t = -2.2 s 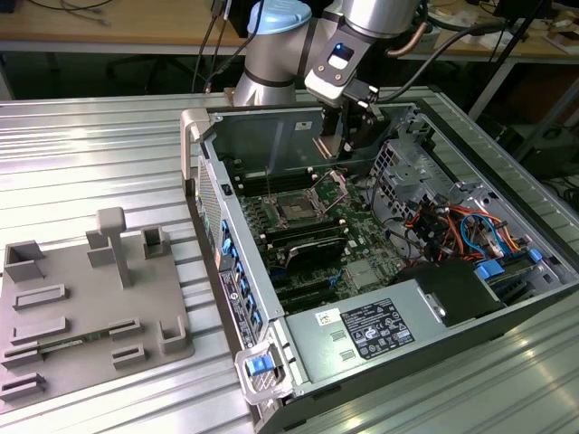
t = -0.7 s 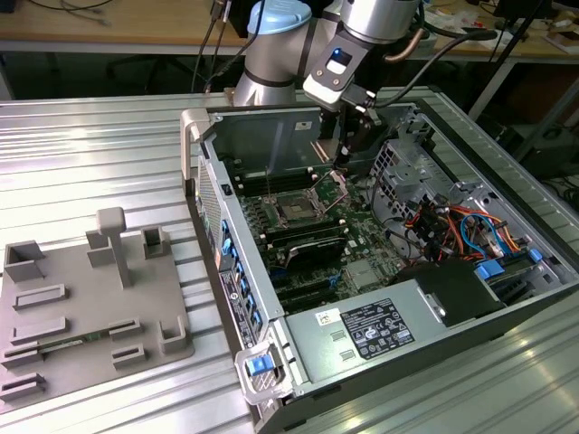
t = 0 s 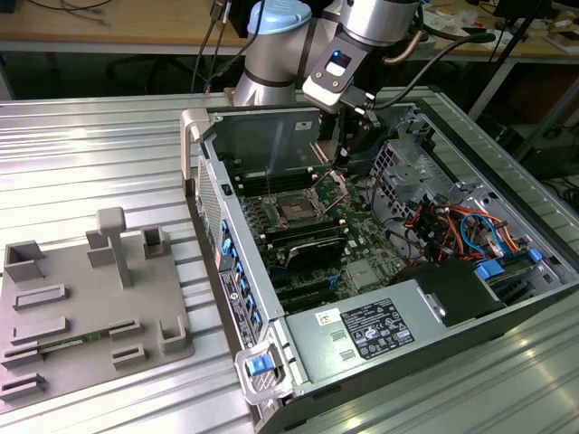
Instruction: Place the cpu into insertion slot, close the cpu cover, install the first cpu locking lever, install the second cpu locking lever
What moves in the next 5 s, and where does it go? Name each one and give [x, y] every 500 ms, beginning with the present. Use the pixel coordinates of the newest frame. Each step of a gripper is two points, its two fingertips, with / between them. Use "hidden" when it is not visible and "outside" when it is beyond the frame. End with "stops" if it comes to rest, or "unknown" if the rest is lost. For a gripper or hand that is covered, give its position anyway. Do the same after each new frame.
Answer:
square silver CPU: [326, 151] [326, 151] [325, 152] [324, 154] [321, 158] [318, 163] [315, 167] [310, 170] [308, 172] stops
gripper: [341, 159]/[326, 139] [340, 160]/[326, 140] [340, 160]/[326, 140] [338, 162]/[324, 142] [336, 167]/[322, 147] [332, 173]/[319, 152] [327, 175]/[314, 155] [322, 178]/[310, 158] stops

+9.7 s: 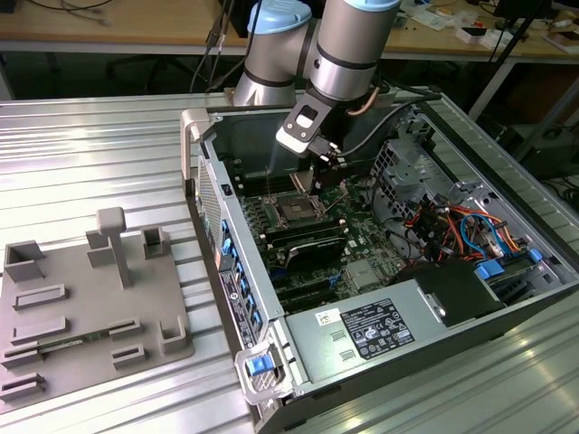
square silver CPU: [305, 182] [301, 185] [298, 188] [296, 191] [295, 193] [295, 194] [295, 198] [295, 201] stops
gripper: [317, 189]/[305, 170] [315, 192]/[303, 172] [310, 194]/[299, 175] [306, 197]/[295, 178] [306, 200]/[295, 181] [306, 201]/[295, 182] [304, 205]/[294, 186] [304, 207]/[293, 188] stops

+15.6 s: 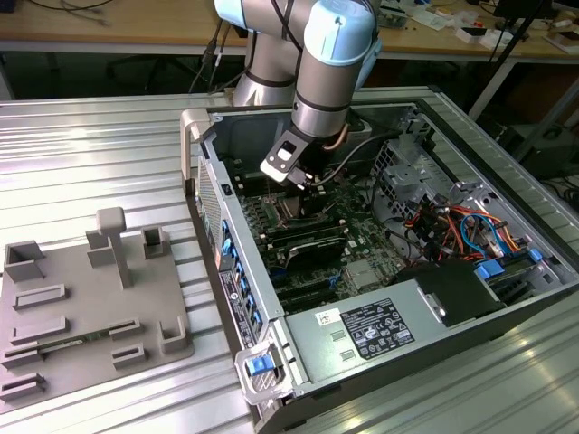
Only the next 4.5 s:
gripper: [305, 214]/[295, 194] [305, 214]/[295, 195] [305, 213]/[295, 194] [305, 213]/[295, 193] [305, 213]/[295, 194] [305, 214]/[295, 193] [307, 211]/[295, 188] [308, 207]/[297, 185] [305, 201]/[300, 192] [302, 196]/[302, 196]

